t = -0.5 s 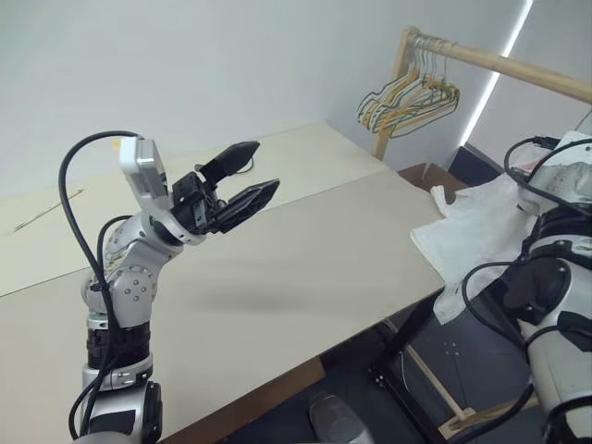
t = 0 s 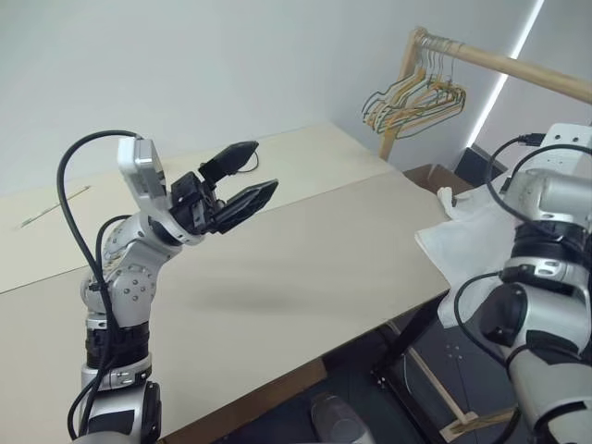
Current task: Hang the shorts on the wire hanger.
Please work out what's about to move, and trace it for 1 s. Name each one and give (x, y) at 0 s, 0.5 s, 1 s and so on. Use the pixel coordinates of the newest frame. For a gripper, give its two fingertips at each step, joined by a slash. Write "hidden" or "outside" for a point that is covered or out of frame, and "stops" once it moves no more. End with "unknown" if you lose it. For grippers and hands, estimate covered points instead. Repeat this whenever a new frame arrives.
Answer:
left gripper: (258, 143)/(278, 181) (259, 142)/(278, 182) (221, 195)/(243, 228)
right gripper: outside (523, 127)/(587, 114) (376, 170)/(432, 147)

